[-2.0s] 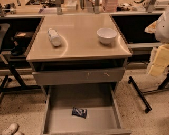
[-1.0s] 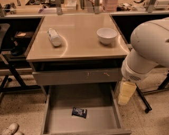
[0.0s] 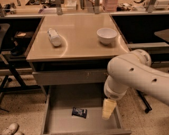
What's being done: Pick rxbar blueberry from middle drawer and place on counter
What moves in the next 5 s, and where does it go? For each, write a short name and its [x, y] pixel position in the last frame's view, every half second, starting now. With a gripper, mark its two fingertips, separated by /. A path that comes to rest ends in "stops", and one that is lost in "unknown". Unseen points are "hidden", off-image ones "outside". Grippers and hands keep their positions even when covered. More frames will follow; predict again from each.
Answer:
robot gripper with yellow fingers: [105, 118]/[107, 84] [99, 119]/[102, 87] [93, 120]/[97, 90] [87, 121]/[91, 92] [82, 122]/[87, 94] [82, 123]/[86, 96] [81, 124]/[85, 98] [79, 124]/[84, 99] [78, 125]/[83, 101] [78, 126]/[83, 102] [77, 127]/[82, 104]

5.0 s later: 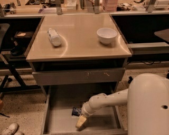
dark blue snack bar: [79, 113] [79, 113] [79, 113] [79, 113] [80, 113] [80, 113] [81, 112] [81, 103] [81, 99] [80, 95] [78, 86]
robot gripper with yellow fingers: [77, 127]/[82, 104] [78, 122]/[81, 106] [78, 117]/[80, 108] [78, 116]/[80, 108] [78, 116]/[80, 108] [78, 116]/[80, 109] [79, 116]/[81, 108] [79, 107]/[81, 98] [78, 103]/[80, 95] [77, 99]/[79, 90] [75, 91]/[77, 82]

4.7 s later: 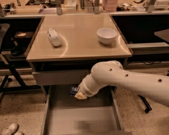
dark blue snack bar: [79, 93] [77, 82] [75, 69] [75, 58] [75, 53] [75, 50] [74, 48] [72, 46] [72, 46] [73, 47] [74, 46]
robot gripper with yellow fingers: [77, 98]/[79, 89] [74, 87]/[77, 78] [72, 74]/[74, 64] [73, 63]/[75, 53] [73, 58]/[75, 48] [74, 55]/[76, 46] [72, 52]/[74, 44] [70, 51]/[72, 42] [70, 50]/[72, 42] [72, 51]/[74, 43] [72, 51]/[74, 42]

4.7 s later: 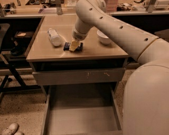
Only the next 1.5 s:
robot gripper with yellow fingers: [72, 51]/[74, 43] [72, 50]/[74, 42] [73, 54]/[75, 39] [73, 57]/[76, 36]

